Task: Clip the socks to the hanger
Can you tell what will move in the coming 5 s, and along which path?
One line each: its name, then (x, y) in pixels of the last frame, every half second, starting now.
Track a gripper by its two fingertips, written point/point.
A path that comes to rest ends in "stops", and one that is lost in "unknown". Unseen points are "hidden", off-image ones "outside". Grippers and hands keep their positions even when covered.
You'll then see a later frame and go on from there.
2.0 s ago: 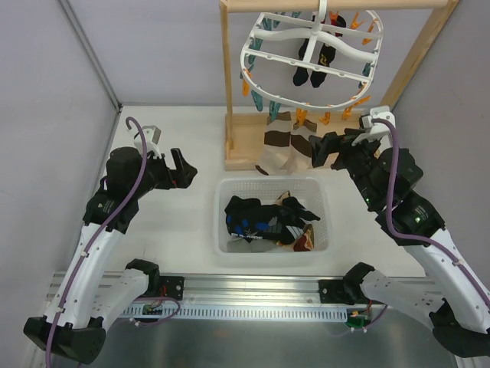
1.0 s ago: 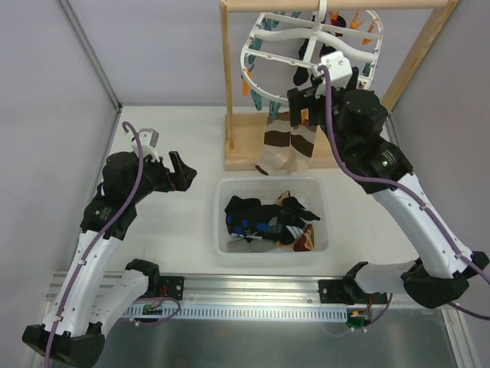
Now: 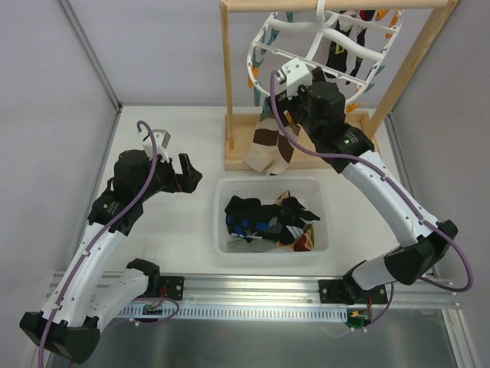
white round clip hanger: (325, 46) (311, 52) (306, 52) (314, 53) (319, 50) (317, 48) (309, 48) stops
robot's left gripper: (175, 170)/(201, 174) (179, 171)/(205, 175) (212, 128)/(234, 136) (242, 75)/(265, 86) (262, 65)/(284, 76) (287, 83)/(306, 97) (274, 86)/(296, 101) (249, 98)/(272, 111) (229, 130)/(253, 139) (224, 155)/(247, 164) (230, 183)/(248, 193)
robot's right gripper: (280, 103)/(308, 86) (300, 109)/(328, 93) (331, 106)/(361, 93) (371, 99)/(407, 94) (363, 101)/(398, 92) (327, 103)/(355, 92) (323, 102)/(351, 98) (330, 104)/(359, 101) (351, 99)/(384, 99) (357, 102)/(394, 98) (320, 182)/(344, 173)

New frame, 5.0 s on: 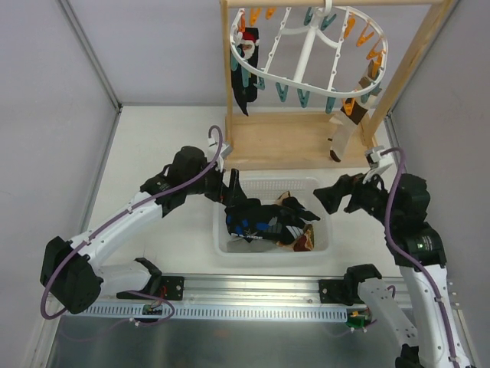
robot's left gripper: (228, 187)/(247, 197) (221, 186)/(243, 193) (246, 145)/(264, 154) (271, 93)/(289, 104) (274, 83)/(292, 91) (277, 80)/(291, 85) (281, 80)/(285, 81) (284, 84)/(288, 85) (289, 86)/(293, 88) (284, 91)/(289, 92) (282, 91)/(287, 93)
robot's right gripper: (315, 190)/(339, 182) (305, 201)/(327, 191) (308, 185)/(330, 178) (318, 178)/(343, 170) (320, 178)/(346, 170) (320, 178)/(346, 171) (318, 179)/(344, 171) (312, 176)/(336, 168) (301, 171)/(323, 156) (273, 214)/(287, 192) (257, 219)/(266, 197)

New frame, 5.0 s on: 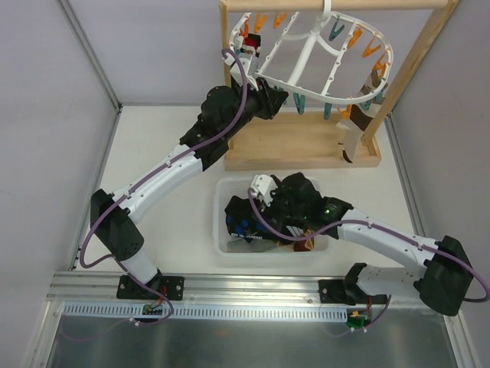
black sock with blue and grey patches: (273, 217) (273, 217) (273, 217) (273, 217) (278, 215) (281, 205) (285, 216) (285, 216) (285, 216) (285, 215) (287, 204)
robot's right gripper: (257, 219)/(267, 197) (247, 212)/(255, 189) (241, 219)/(245, 197) (242, 216)/(244, 208) (254, 211)/(254, 211) (269, 187)/(269, 187) (267, 215)/(269, 213) (261, 221)/(269, 203) (264, 225)/(271, 204) (266, 217)/(270, 205) (268, 196)/(268, 196)

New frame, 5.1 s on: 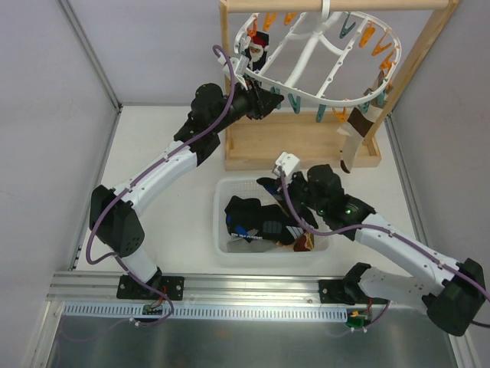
black sock with blue and grey patches: (288, 201) (286, 177) (286, 165) (287, 163) (286, 162) (286, 162) (286, 162) (287, 161) (285, 159) stops
robot's left gripper: (278, 95)/(282, 96) (280, 97)/(283, 99) (282, 97)/(285, 99) (284, 97)/(287, 100) (287, 99)/(289, 102) stops
robot's right gripper: (272, 186)/(272, 185) (282, 147)/(282, 146) (283, 132)/(283, 131) (283, 124)/(283, 123) (283, 123)/(283, 123) (284, 122)/(284, 122) (285, 121)/(285, 121) (286, 120)/(286, 120) (283, 121)/(283, 120) stops

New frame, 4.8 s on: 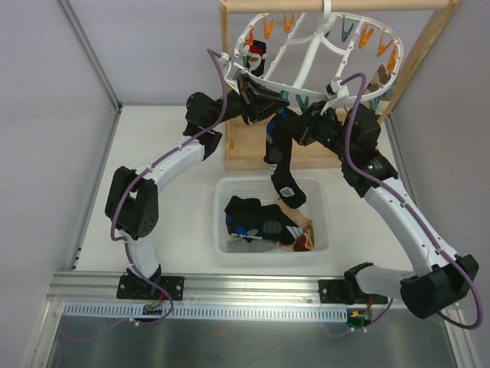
black sock with blue and grey patches: (283, 158) (283, 157) (284, 157) (285, 157) (286, 156) (286, 158) (288, 159) (288, 158) (286, 157) (283, 150) (273, 135)
robot's left gripper: (288, 98)/(289, 102) (288, 98)/(289, 101) (288, 98)/(288, 101) (288, 98)/(288, 101) (288, 98)/(289, 114) (267, 94)/(275, 107) (248, 119)/(262, 130) (265, 146)/(278, 164) (267, 153)/(279, 169) (275, 153)/(275, 154) (260, 128)/(260, 128)
robot's right gripper: (282, 120)/(282, 120) (282, 119)/(282, 119) (284, 119)/(284, 119) (285, 119)/(285, 118) (286, 117)/(286, 117) (276, 119)/(295, 110) (296, 142)/(321, 133) (305, 184)/(328, 177) (310, 193)/(333, 187) stops

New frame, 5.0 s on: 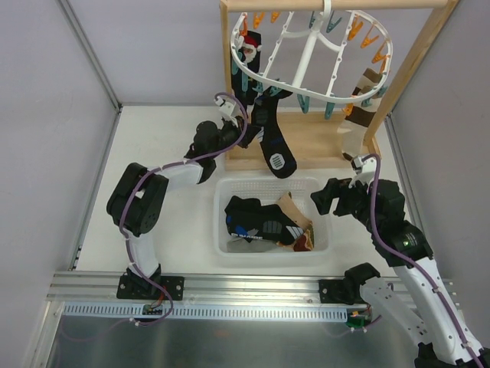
white round clip hanger: (312, 53) (315, 54) (319, 54) (320, 54) (320, 54) (324, 54) stops
robot's left gripper: (259, 126)/(261, 127) (241, 129)/(259, 140) (228, 163)/(244, 175) (257, 135)/(271, 150) (277, 104)/(290, 114) (285, 90)/(296, 97) (290, 90)/(293, 93) (289, 90)/(291, 92) (286, 91)/(289, 93) stops
robot's right gripper: (312, 194)/(335, 190) (302, 210)/(322, 203) (286, 216)/(303, 206) (294, 203)/(312, 196) (299, 204)/(318, 198) (300, 205)/(319, 199) (298, 206)/(317, 200) (292, 210)/(310, 202) (261, 225)/(274, 207) (237, 218)/(248, 200) (236, 218)/(237, 215)

